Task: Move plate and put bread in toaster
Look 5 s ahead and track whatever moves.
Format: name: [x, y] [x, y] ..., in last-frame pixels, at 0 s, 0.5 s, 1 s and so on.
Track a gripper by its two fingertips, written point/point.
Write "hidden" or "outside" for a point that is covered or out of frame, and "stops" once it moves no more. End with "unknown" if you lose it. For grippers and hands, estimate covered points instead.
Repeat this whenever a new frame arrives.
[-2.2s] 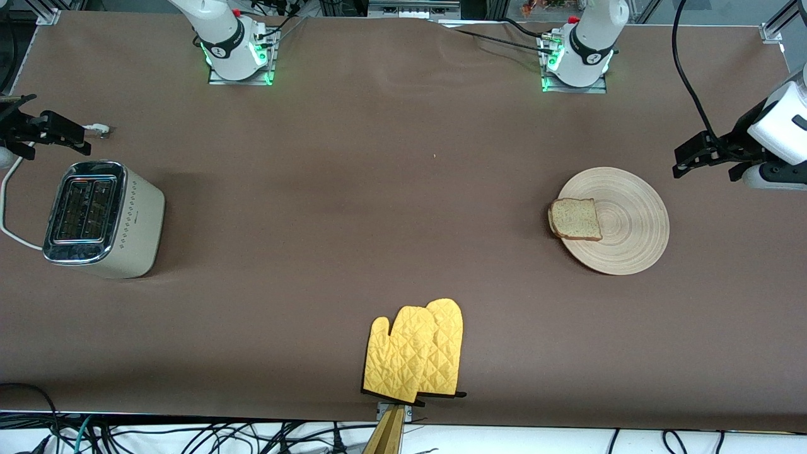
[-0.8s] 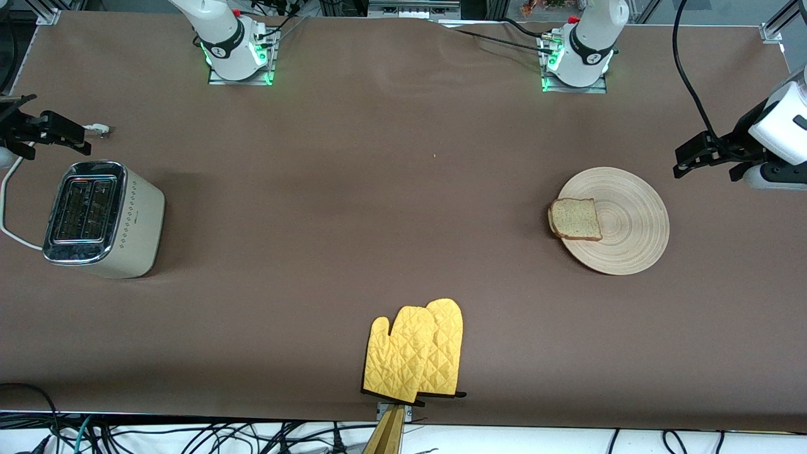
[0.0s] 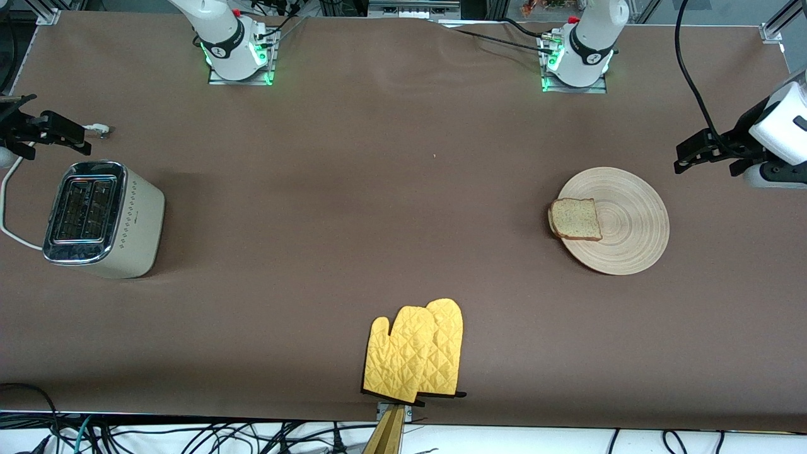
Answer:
robot's left gripper: [678, 168]/[729, 170] [682, 170]/[733, 169] [682, 170]/[733, 169] [682, 170]/[733, 168] [683, 168]/[734, 166] [684, 165]/[734, 163] [709, 160]/[759, 152] [707, 183]/[749, 179] [699, 190]/[728, 191] [677, 197]/[693, 201] [660, 204]/[671, 211]

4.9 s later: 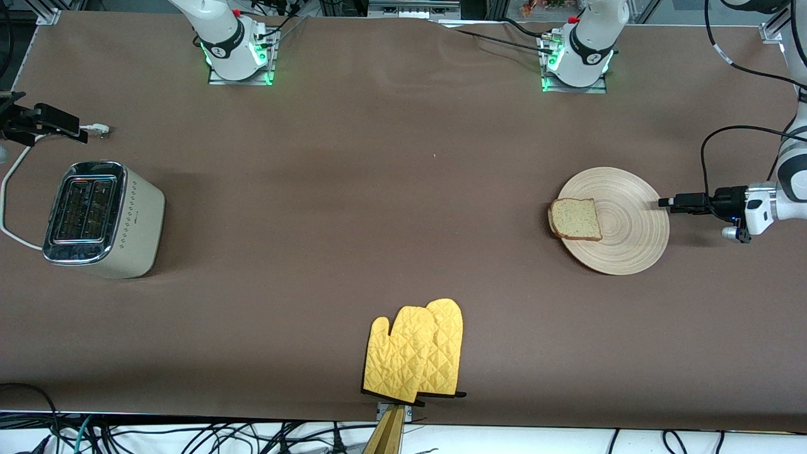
round wooden plate: [613, 221] [613, 221] [613, 221] [613, 221] [612, 221] [611, 222] [601, 222] [581, 220] [565, 222] [517, 226] [445, 239]
slice of bread: [575, 219] [575, 219] [575, 219] [575, 219] [573, 219] [572, 219] [562, 218] [542, 216] [527, 217] [477, 219] [404, 237]
robot's left gripper: [661, 203]/[672, 208] [659, 211]/[668, 217] [652, 215]/[659, 220] [646, 218]/[650, 222] [641, 220]/[644, 223] [639, 222]/[639, 223] [632, 222]/[633, 224] [612, 222]/[613, 224] [598, 226]/[598, 227] [549, 230]/[549, 231] [477, 243]/[478, 243]

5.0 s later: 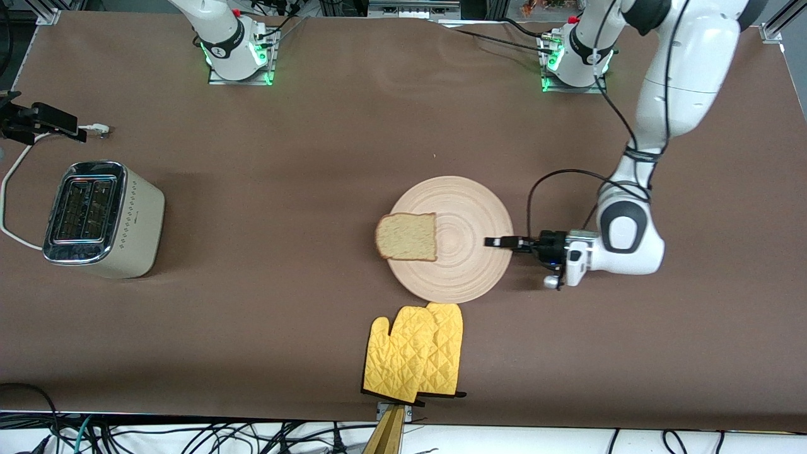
round wooden plate: [449, 240] [406, 234] [390, 235] [382, 235] stops
slice of bread: [407, 237] [365, 230] [349, 231] [341, 231] stops
robot's left gripper: [483, 242]/[484, 242] [431, 235]/[433, 236] [429, 239]/[430, 241] [411, 234]/[413, 236] [413, 237]/[415, 238] [413, 236]/[416, 239] [423, 240]/[430, 246] [509, 234]/[518, 242] [608, 203]/[631, 216] [656, 195]/[693, 210] [667, 164]/[711, 167]
robot's right gripper: [35, 140]/[83, 138] [35, 140]/[83, 138] [35, 140]/[83, 138] [35, 140]/[83, 138] [36, 140]/[83, 138] [35, 140]/[82, 138] [34, 140]/[82, 138] [54, 137]/[99, 133] [161, 186]/[197, 181] [255, 219]/[284, 218] [297, 230]/[321, 231]

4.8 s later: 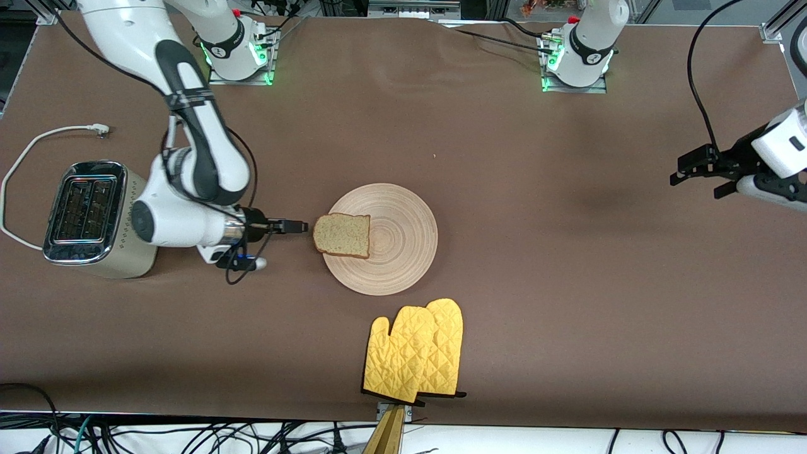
slice of bread: [342, 236] [342, 236] [341, 236] [325, 227] [248, 205] [146, 189] [72, 189] [68, 204] stops
robot's left gripper: [673, 180]/[714, 190] [657, 142]/[707, 141] [654, 166]/[702, 162] [658, 167]/[706, 163] [680, 167]/[730, 167] stops
robot's right gripper: [280, 227]/[307, 228] [309, 230]/[326, 230] [316, 230]/[319, 230] [308, 221]/[309, 220] [219, 197]/[221, 197] [101, 179]/[104, 179] [32, 178]/[36, 178] [32, 196]/[36, 196] [28, 200]/[33, 200] stops

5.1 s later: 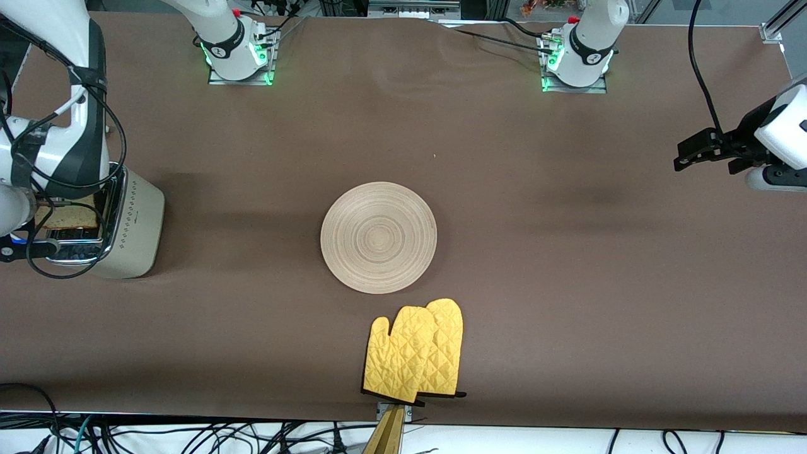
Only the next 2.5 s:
slice of bread: [67, 207] [76, 217] [81, 217] [90, 214] stops
robot's right gripper: [26, 196]/[30, 196] [39, 209]/[42, 209] [33, 211]/[53, 211] [29, 185]/[86, 186] [47, 164]/[96, 163] [55, 162]/[102, 158]

